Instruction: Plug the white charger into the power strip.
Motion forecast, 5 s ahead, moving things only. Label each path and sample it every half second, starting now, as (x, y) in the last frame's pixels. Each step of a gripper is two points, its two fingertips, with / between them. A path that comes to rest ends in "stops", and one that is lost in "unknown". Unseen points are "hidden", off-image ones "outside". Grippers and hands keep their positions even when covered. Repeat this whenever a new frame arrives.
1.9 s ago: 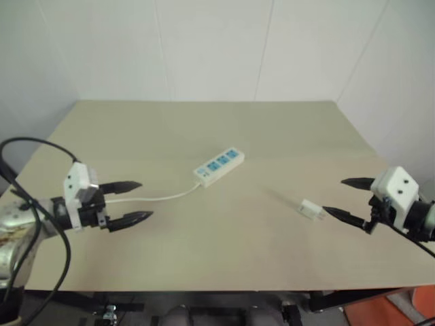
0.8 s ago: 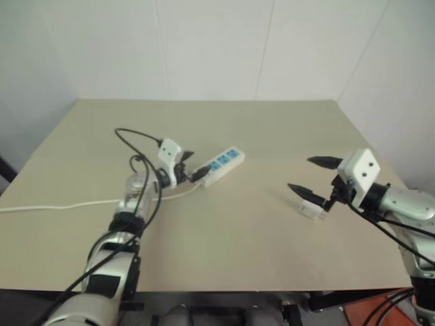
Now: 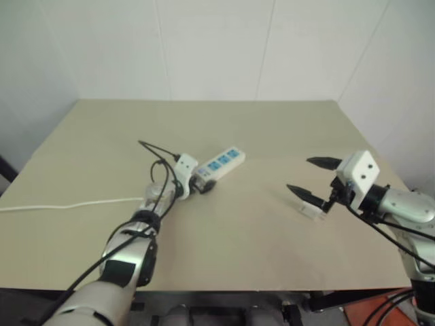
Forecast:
white power strip with blue sockets: (220, 166) (224, 168) (227, 198) (228, 215) (229, 223) (231, 228) (232, 231) (232, 231) (231, 231) stops
white charger: (311, 209) (311, 209) (311, 209) (312, 210) (313, 210) (314, 211) (314, 211) (314, 211) (314, 211) (313, 211) (281, 173)
left gripper: (198, 170)/(217, 181) (202, 173)/(219, 183) (200, 191)/(209, 213) (200, 202)/(206, 229) (202, 210)/(208, 237) (203, 216)/(209, 243) (204, 216)/(209, 244) (204, 216)/(209, 244) stops
right gripper: (306, 160)/(286, 185) (307, 160)/(287, 185) (310, 164)/(291, 189) (312, 173)/(295, 196) (312, 184)/(297, 205) (309, 190)/(297, 209) (307, 192)/(296, 210) (307, 194)/(296, 212) (306, 196)/(296, 212) (305, 198)/(297, 213) (273, 166)/(267, 175)

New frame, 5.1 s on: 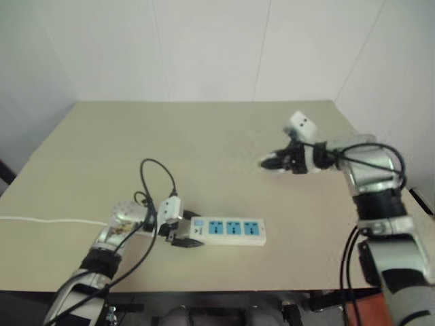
white charger: (273, 163) (238, 173) (225, 191) (212, 210) (211, 209) (211, 210) (210, 212) stops
right gripper: (265, 157)/(260, 165) (234, 165)/(226, 175) (221, 183)/(214, 194) (207, 200)/(203, 213) (206, 199)/(201, 212) (206, 200)/(201, 213) (204, 203)/(199, 216) stops

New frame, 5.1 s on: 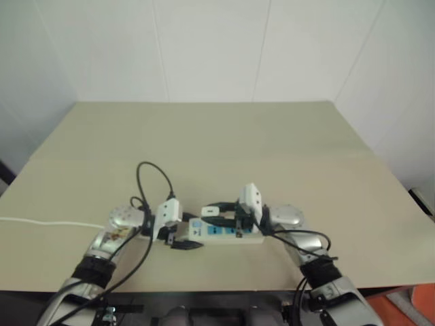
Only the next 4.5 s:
left gripper: (199, 217)/(205, 245) (199, 217)/(205, 245) (200, 217)/(205, 246) (199, 217)/(203, 246) (196, 218)/(201, 246) (196, 218)/(201, 246) (195, 218)/(199, 249) (182, 211)/(185, 241) (156, 201)/(157, 231) (139, 196)/(139, 226)
right gripper: (205, 206)/(200, 218) (208, 207)/(203, 220) (210, 208)/(206, 222) (210, 209)/(205, 223) (208, 209)/(203, 223) (208, 209)/(203, 223) (219, 202)/(216, 226) (250, 200)/(244, 224) (286, 199)/(278, 224) (314, 199)/(304, 224)

